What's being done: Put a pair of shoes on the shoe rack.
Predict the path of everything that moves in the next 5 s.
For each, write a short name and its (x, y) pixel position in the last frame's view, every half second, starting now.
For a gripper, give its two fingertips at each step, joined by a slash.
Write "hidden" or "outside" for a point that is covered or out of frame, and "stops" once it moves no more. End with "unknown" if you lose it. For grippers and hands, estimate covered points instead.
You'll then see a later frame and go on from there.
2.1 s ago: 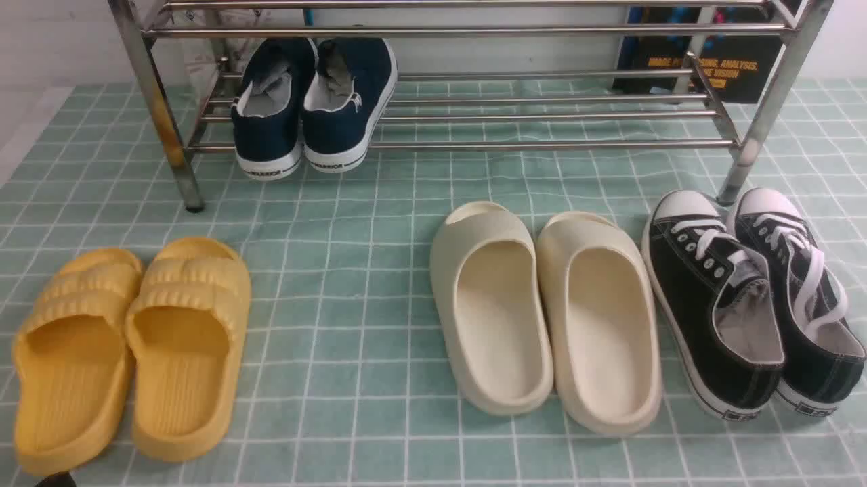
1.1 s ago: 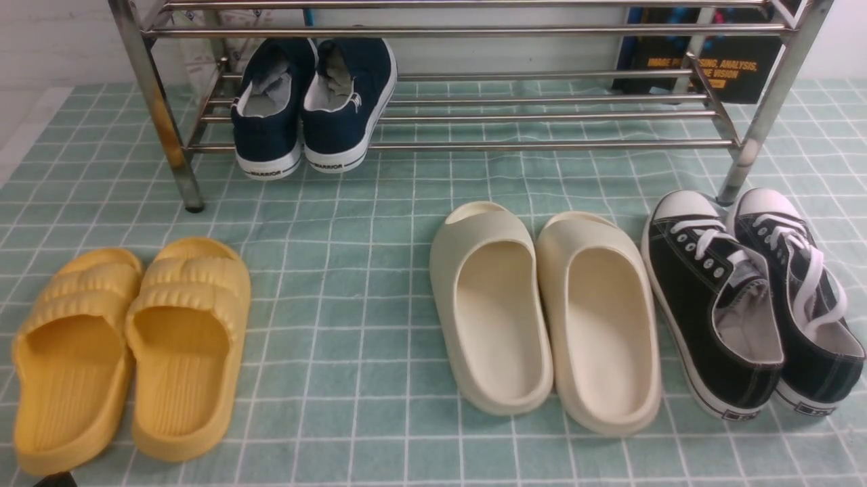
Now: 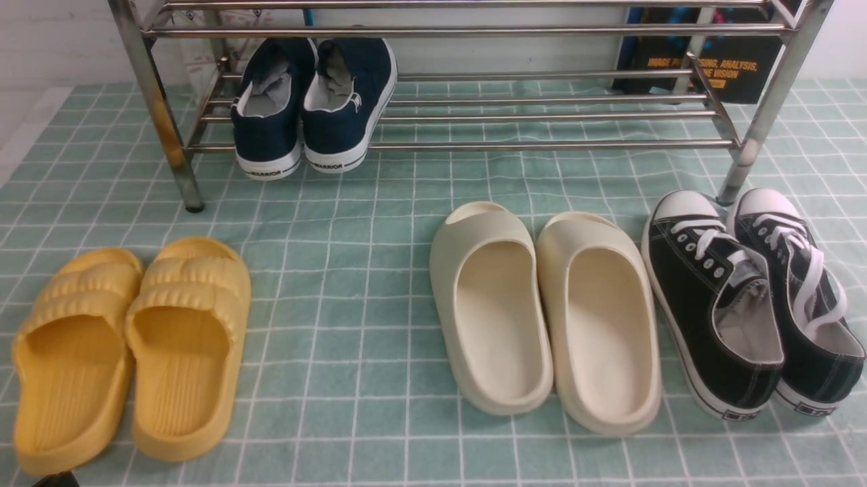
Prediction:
robot's right gripper: outside outside outside outside outside outside (827, 130)/(827, 130) outside outside outside (759, 329)/(778, 323)

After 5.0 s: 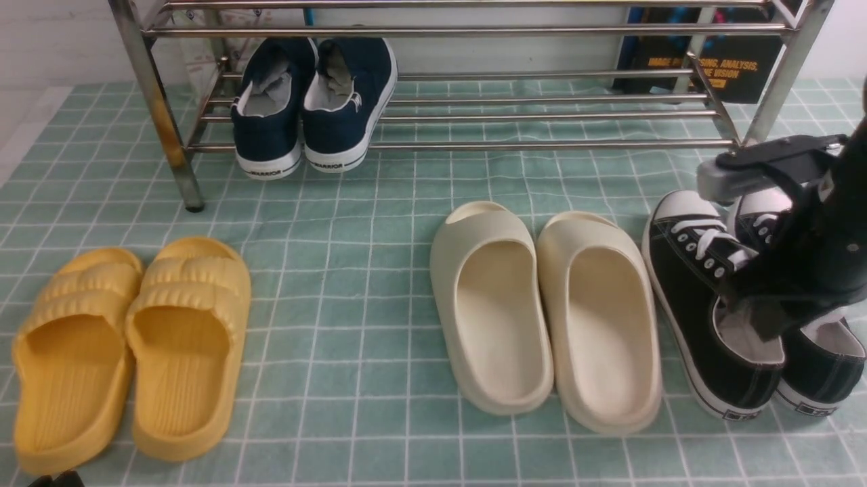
black canvas sneaker: (713, 303) (713, 303) (739, 274) (753, 199) (701, 168) (649, 145) (617, 132) (608, 114) (597, 108) stops
robot's right gripper: (759, 329)/(778, 323) (688, 364)/(729, 353) (726, 347)/(728, 347) (746, 252)/(748, 252) (689, 216)/(692, 215) (625, 174)/(628, 173) (589, 164)/(592, 164) (585, 140)/(588, 139) (576, 145)/(580, 144) (568, 136)/(576, 134) (565, 121)/(608, 108)

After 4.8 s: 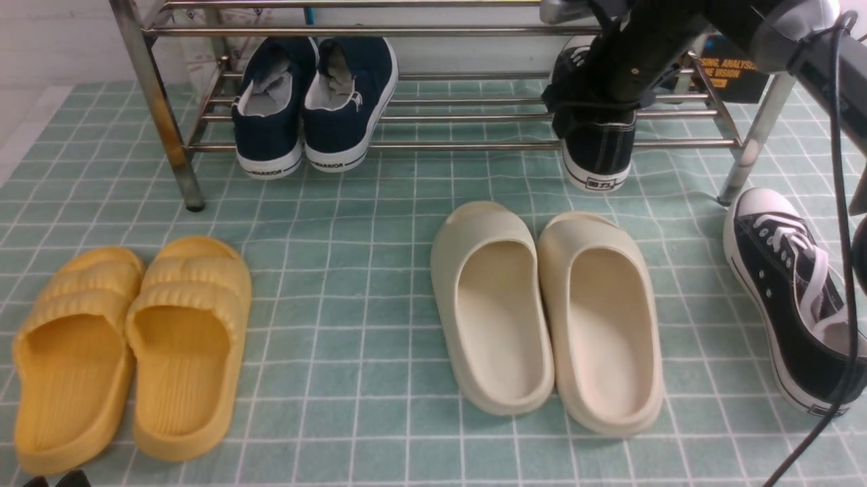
black canvas sneaker: (595, 114) (593, 114) (592, 114) (591, 112) (589, 102) (586, 95) stops
robot's right gripper: (555, 133)/(590, 124) (589, 87)/(613, 79) (640, 205)/(640, 205) (604, 208)/(604, 208) (604, 172)/(605, 171) (612, 154)/(616, 153) (608, 144)/(649, 130) (784, 310)/(838, 288) (795, 363)/(848, 351) (782, 338)/(836, 328) (773, 364)/(788, 362)

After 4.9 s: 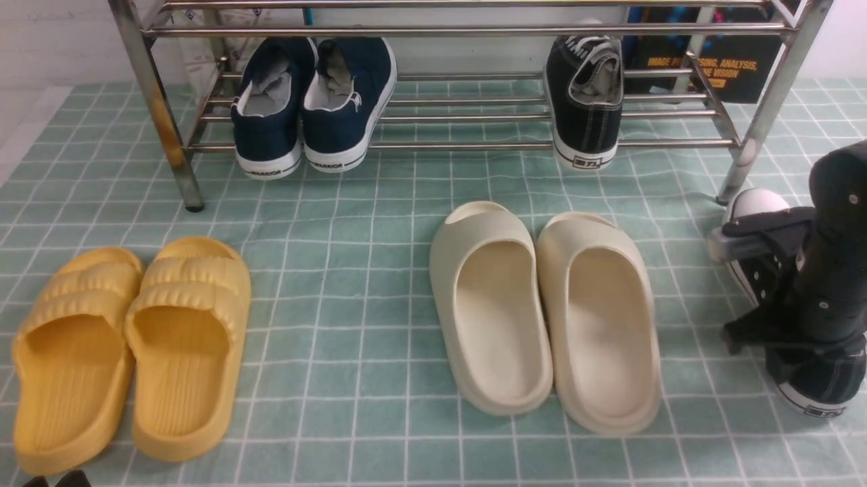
black canvas sneaker: (794, 302) (824, 238) (753, 216) (694, 142) (677, 123) (670, 114) (668, 110) (664, 112) (662, 112) (662, 111) (666, 100)
robot's right gripper: (770, 375)/(797, 370) (808, 283)/(812, 282) (735, 250)/(738, 249) (679, 177)/(682, 176) (660, 154)/(663, 153) (647, 157)/(649, 156) (649, 140)/(652, 139) (648, 141)/(687, 124) (679, 132)/(706, 122) (652, 194)/(652, 194) (675, 125)/(675, 125)

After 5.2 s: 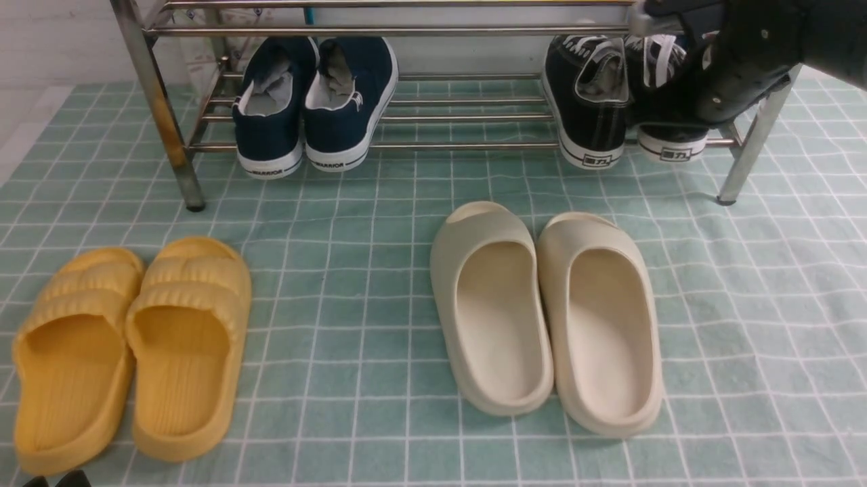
robot's right gripper: (672, 128)/(672, 128) (686, 119)/(692, 117) (669, 162)/(691, 154) (670, 151)/(695, 145) (721, 160)/(747, 153) outside outside outside outside outside outside

